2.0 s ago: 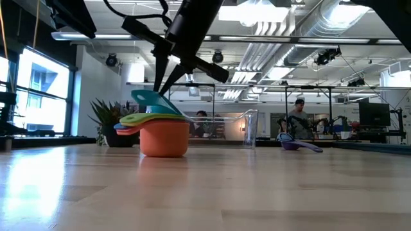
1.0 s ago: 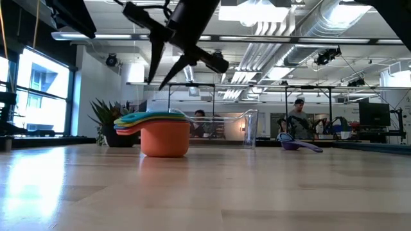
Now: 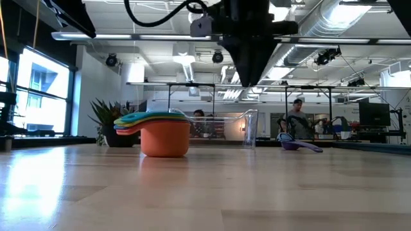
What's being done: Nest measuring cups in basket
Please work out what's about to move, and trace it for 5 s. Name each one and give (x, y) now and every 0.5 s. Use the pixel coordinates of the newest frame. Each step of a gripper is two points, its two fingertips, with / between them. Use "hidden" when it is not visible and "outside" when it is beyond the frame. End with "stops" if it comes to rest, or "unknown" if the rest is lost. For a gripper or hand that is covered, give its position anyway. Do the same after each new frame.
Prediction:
small purple measuring cup: (298, 146) (298, 146) (298, 146) (298, 146) (298, 146) (298, 146) (299, 145) (297, 137) (287, 115) (258, 93) (202, 84)
robot's left gripper: (95, 37)/(94, 33) (97, 38)/(98, 34) (99, 38)/(100, 35) (100, 39)/(102, 35) (100, 39)/(102, 35) (99, 39)/(102, 35) (99, 39)/(102, 35) (99, 39)/(102, 35) (93, 43)/(95, 40) (86, 43)/(85, 39) (83, 44)/(80, 40)
robot's right gripper: (248, 88)/(255, 86) (261, 94)/(264, 92) (289, 100)/(293, 100) (279, 114)/(284, 114) (277, 127)/(282, 127) (282, 143)/(287, 143) (286, 145)/(287, 145) (285, 137)/(285, 137) (285, 120)/(285, 120) (253, 82)/(253, 82) (190, 76)/(190, 76)

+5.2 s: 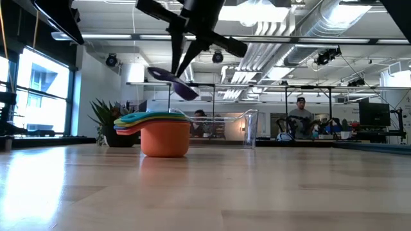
small purple measuring cup: (176, 84) (166, 84) (161, 92) (161, 98) (150, 112) (148, 117) stops
robot's left gripper: (83, 44)/(81, 40) (83, 44)/(81, 40) (83, 44)/(81, 40) (83, 44)/(81, 40) (83, 44)/(81, 40) (82, 42)/(79, 38) (78, 41)/(75, 36) (75, 57)/(71, 54) (84, 74)/(81, 71) (103, 93)/(100, 91) (113, 116)/(111, 115)
robot's right gripper: (175, 77)/(175, 77) (169, 78)/(169, 78) (165, 87)/(165, 87) (162, 93)/(163, 93) (159, 91)/(164, 93) (124, 66)/(129, 70) (156, 21)/(161, 24) (228, 15)/(232, 16) (273, 39)/(275, 40) (255, 74)/(258, 76) (213, 106)/(216, 108)

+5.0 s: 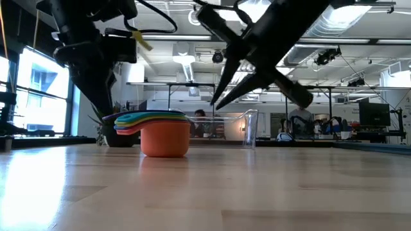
small purple measuring cup: (148, 117) (148, 117) (148, 117) (149, 117) (151, 117) (151, 117) (151, 117) (151, 117) (153, 117) (161, 117) (172, 118)
teal measuring cup: (155, 121) (155, 121) (154, 121) (152, 121) (152, 121) (152, 121) (152, 121) (152, 121) (154, 121) (161, 121) (171, 121)
green measuring cup: (155, 125) (155, 125) (154, 125) (153, 125) (153, 125) (153, 125) (153, 125) (153, 125) (155, 125) (162, 125) (172, 125)
yellow measuring cup: (155, 129) (155, 129) (155, 129) (154, 129) (154, 128) (154, 128) (154, 128) (154, 128) (156, 128) (162, 128) (171, 129)
large violet measuring cup: (157, 132) (157, 132) (156, 132) (155, 132) (155, 132) (155, 132) (155, 132) (155, 132) (157, 132) (163, 132) (172, 132)
large orange measuring cup: (160, 137) (160, 137) (160, 137) (158, 137) (158, 137) (158, 137) (158, 137) (158, 137) (160, 137) (164, 138) (172, 138)
robot's left gripper: (113, 116)/(111, 115) (116, 132)/(115, 131) (120, 132)/(118, 131) (125, 129)/(123, 127) (118, 129)/(116, 127) (107, 119)/(103, 117) (118, 115)/(114, 113) (119, 122)/(117, 119) (126, 135)/(126, 133) (137, 136)/(138, 133) (153, 128)/(154, 123)
robot's right gripper: (213, 106)/(216, 108) (174, 124)/(177, 127) (160, 131)/(163, 133) (152, 125)/(154, 128) (150, 125)/(152, 128) (133, 84)/(136, 87) (195, 31)/(198, 33) (202, 14)/(204, 15) (202, 19)/(204, 20) stops

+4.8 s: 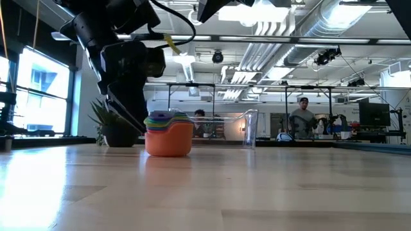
small purple measuring cup: (166, 117) (180, 118) (182, 122) (184, 126) stops
teal measuring cup: (166, 121) (179, 121) (181, 125) (183, 128) stops
green measuring cup: (167, 125) (179, 125) (180, 127) stops
yellow measuring cup: (167, 128) (178, 129) (180, 130) stops
large violet measuring cup: (168, 132) (178, 133) stops
large orange measuring cup: (168, 138) (177, 138) (179, 137) stops
robot's left gripper: (147, 131)/(148, 128) (162, 122)/(164, 117) (161, 116)/(163, 111) (145, 100)/(146, 94) (118, 56)/(116, 49) (95, 47)/(90, 40) (92, 49)/(87, 42) (92, 49)/(87, 42) (97, 51)/(92, 45) (101, 53)/(98, 48) (102, 54)/(99, 49)
robot's right gripper: (199, 21)/(201, 22) (199, 21)/(201, 22) (198, 21)/(200, 22) (196, 19)/(198, 20) (196, 5)/(199, 7) (207, 3)/(213, 6) (200, 21)/(236, 37) (174, 60)/(212, 79) (173, 76)/(206, 91) (159, 98)/(189, 112) (161, 101)/(192, 115)

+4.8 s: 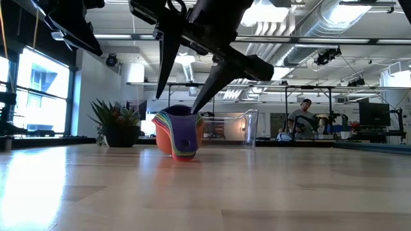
small purple measuring cup: (182, 126) (184, 126) (184, 126) (184, 126) (184, 126) (183, 126) (186, 126) (182, 122) (174, 112) (170, 85) (183, 69)
teal measuring cup: (182, 128) (183, 128) (183, 128) (182, 128) (183, 128) (182, 128) (184, 128) (182, 125) (175, 115) (171, 89) (183, 72)
green measuring cup: (181, 130) (182, 130) (182, 130) (181, 130) (182, 130) (181, 130) (183, 130) (183, 127) (176, 118) (172, 91) (183, 74)
yellow measuring cup: (180, 131) (182, 131) (181, 131) (181, 131) (182, 131) (181, 131) (183, 131) (183, 130) (178, 121) (173, 94) (184, 76)
large violet measuring cup: (180, 133) (181, 133) (181, 133) (180, 133) (181, 133) (180, 133) (182, 133) (185, 133) (179, 124) (174, 97) (184, 79)
large orange measuring cup: (179, 135) (180, 135) (180, 135) (179, 135) (180, 135) (179, 135) (181, 135) (186, 136) (181, 128) (175, 101) (185, 82)
robot's left gripper: (101, 54)/(99, 49) (103, 55)/(101, 50) (105, 56)/(104, 51) (105, 56)/(104, 51) (105, 56)/(104, 51) (104, 56)/(103, 52) (104, 56)/(103, 52) (104, 56)/(103, 52) (104, 56)/(102, 52) (102, 55)/(99, 52) (111, 56)/(110, 53)
robot's right gripper: (159, 99)/(190, 113) (170, 107)/(202, 120) (170, 107)/(202, 118) (166, 120)/(199, 130) (165, 133)/(198, 141) (161, 149)/(193, 156) (168, 154)/(185, 158) (157, 154)/(168, 158) (146, 149)/(149, 151) (144, 102)/(147, 104) (167, 69)/(169, 71)

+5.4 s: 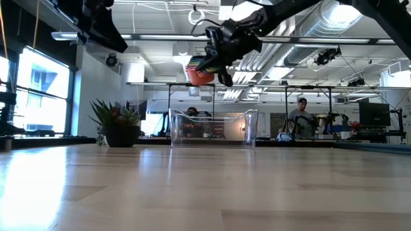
small purple measuring cup: (199, 64) (203, 81) (205, 98) (204, 108) (205, 113) (205, 118) (205, 119) (205, 120) (205, 124) (206, 126) (204, 132)
teal measuring cup: (199, 67) (203, 83) (205, 101) (205, 111) (205, 116) (205, 121) (205, 123) (205, 123) (205, 127) (207, 128) (206, 132)
green measuring cup: (199, 69) (203, 86) (205, 104) (205, 114) (206, 118) (205, 124) (205, 125) (205, 126) (206, 128) (208, 130) (207, 132)
yellow measuring cup: (200, 71) (204, 88) (206, 106) (206, 116) (207, 121) (206, 126) (206, 128) (206, 128) (207, 130) stops
large violet measuring cup: (200, 73) (204, 90) (206, 108) (206, 118) (207, 124) (207, 129) (207, 130) (207, 131) (207, 133) stops
large orange measuring cup: (200, 76) (204, 93) (207, 111) (207, 122) (208, 126) (207, 132) (207, 133) (207, 134) (208, 135) (210, 135) (211, 134)
robot's left gripper: (125, 51)/(127, 48) (124, 57)/(127, 54) stops
robot's right gripper: (194, 69)/(194, 71) (203, 92)/(203, 94) (207, 114)/(207, 115) (205, 123)/(205, 125) (206, 128)/(207, 129) (206, 132)/(208, 133) (206, 133)/(208, 136) (205, 131)/(208, 135) (207, 131)/(211, 136) (207, 123)/(210, 127) (207, 119)/(213, 128)

